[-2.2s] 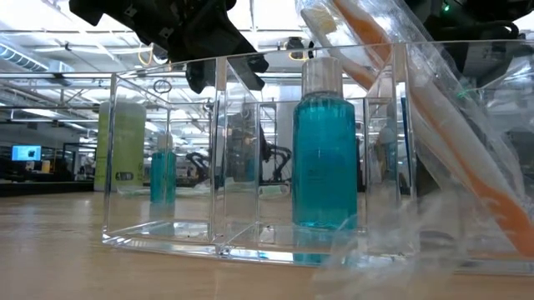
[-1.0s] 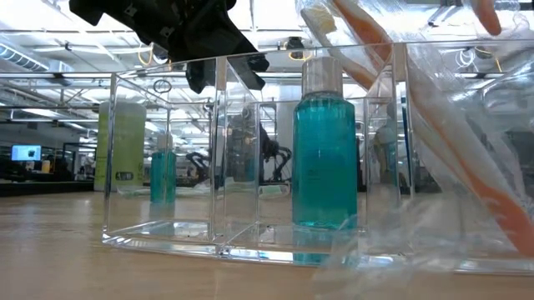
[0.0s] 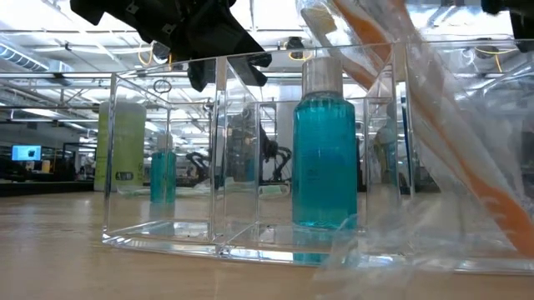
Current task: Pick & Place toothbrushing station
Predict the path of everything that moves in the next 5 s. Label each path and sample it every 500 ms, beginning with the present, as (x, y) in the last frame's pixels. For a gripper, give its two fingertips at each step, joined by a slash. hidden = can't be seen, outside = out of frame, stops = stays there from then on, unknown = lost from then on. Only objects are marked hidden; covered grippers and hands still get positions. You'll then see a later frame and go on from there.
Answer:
wrapped orange toothbrush: (417, 62) (442, 121) (444, 125) (455, 121) (456, 121) (456, 121) (455, 122) (451, 123) stops
robot's left gripper: (268, 81)/(272, 63) (268, 81)/(272, 63) (268, 81)/(272, 63) (268, 81)/(272, 63) (268, 82)/(272, 63) (268, 80)/(272, 62) (268, 81)/(272, 63) (268, 82)/(272, 63) (257, 101)/(262, 90) (260, 108)/(265, 104) (260, 116)/(266, 115)
robot's right gripper: outside outside outside outside outside outside outside outside (415, 72)/(415, 72) (378, 170)/(383, 173) (344, 192)/(353, 188)

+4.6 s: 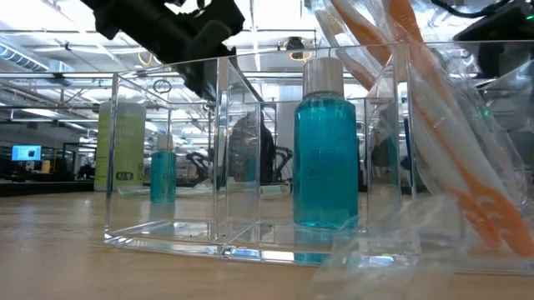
robot's left gripper: (261, 109)/(266, 107) (262, 116)/(268, 114) (264, 114)/(270, 111) (268, 110)/(274, 105) (270, 101)/(274, 94) (298, 94)/(298, 91) (311, 131)/(312, 128) (309, 128)/(310, 125) (309, 133)/(310, 131) (312, 129)/(313, 128) (307, 124)/(307, 122)
robot's right gripper: (371, 172)/(378, 174) (342, 198)/(352, 193) (335, 204)/(345, 200) (332, 199)/(336, 197) (315, 192)/(316, 190) (302, 186)/(303, 186) (302, 191)/(303, 190) stops

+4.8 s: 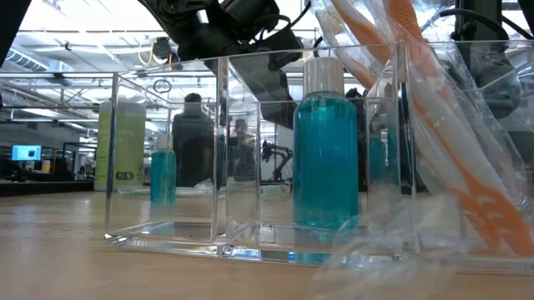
wrapped orange toothbrush: (451, 123) (451, 123) (451, 123) (450, 123) (449, 123) (447, 123) (442, 123) stops
blue mouthwash bottle: hidden hidden hidden (261, 16) (270, 41) (277, 78) (279, 122) (280, 146) stops
robot's left gripper: (312, 130)/(312, 128) (295, 65)/(295, 61) outside outside outside (286, 32)/(278, 14) (298, 85)/(290, 71) (301, 87)/(292, 59) (266, 30)/outside (209, 62)/(206, 49) (182, 131)/(193, 125)
robot's right gripper: (303, 194)/(304, 192) (311, 191)/(312, 189) (343, 161)/(344, 162) (352, 152)/(353, 154) (352, 151)/(353, 154) (353, 154)/(354, 156) stops

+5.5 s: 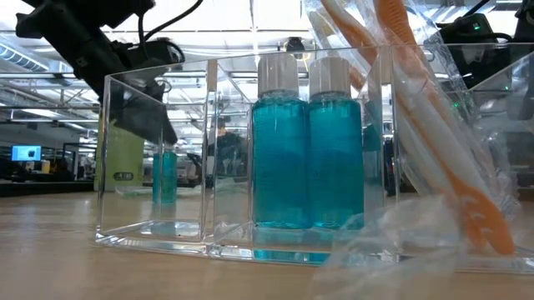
wrapped orange toothbrush: (439, 123) (439, 123) (439, 123) (439, 123) (439, 123) (442, 123) (447, 123) (453, 123) stops
blue mouthwash bottle: (164, 171) (164, 171) (164, 171) (171, 151) (203, 52) (234, 22) (263, 39) (293, 55) (299, 80) (302, 100) (296, 114)
robot's left gripper: (171, 145)/(180, 142) (169, 148)/(177, 144) (169, 147)/(177, 144) (176, 143)/(180, 141) (210, 46)/(211, 35) outside outside outside (304, 35)/(297, 10) (308, 53)/(301, 30) (309, 59)/(298, 22)

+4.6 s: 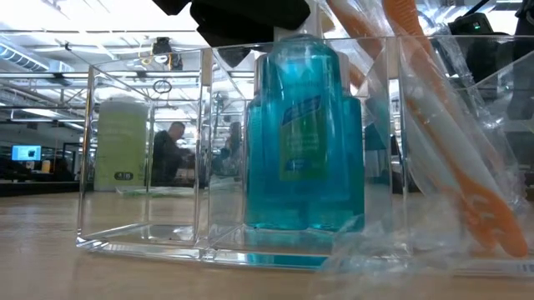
blue mouthwash bottle: (303, 104) (294, 116) (286, 129) (280, 136) (280, 136) (280, 136) (278, 138) stops
robot's left gripper: (308, 53)/(301, 28) (309, 59)/(298, 21) outside outside (234, 118)/(234, 118) (226, 170)/(225, 169) (206, 204)/(208, 200) (167, 198)/(172, 189) (238, 155)/(248, 153) (234, 198)/(245, 200) (226, 210)/(227, 210)
robot's right gripper: (354, 156)/(355, 158) (354, 156)/(355, 158) (354, 157)/(356, 159) (354, 157)/(356, 159) (354, 157)/(355, 159) (353, 158)/(354, 158) (349, 150)/(350, 151) (344, 137)/(346, 139) stops

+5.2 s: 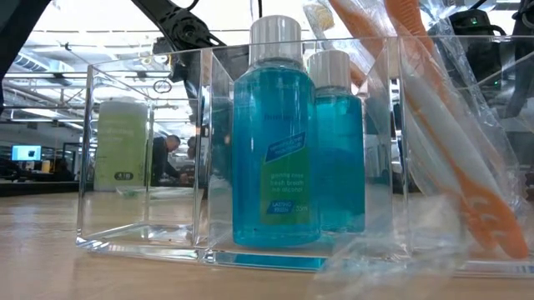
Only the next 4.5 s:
wrapped green toothbrush: (238, 191) (235, 49) (172, 27) (136, 25) (163, 46) (190, 67) (226, 79) (227, 93) (227, 104) (226, 105)
robot's left gripper: (228, 201)/(228, 201) (234, 59)/(234, 59) outside outside outside outside outside outside (257, 3)/outside outside
robot's right gripper: (345, 138)/(346, 140) (346, 141)/(347, 142) (344, 136)/(346, 138) (342, 128)/(344, 131) stops

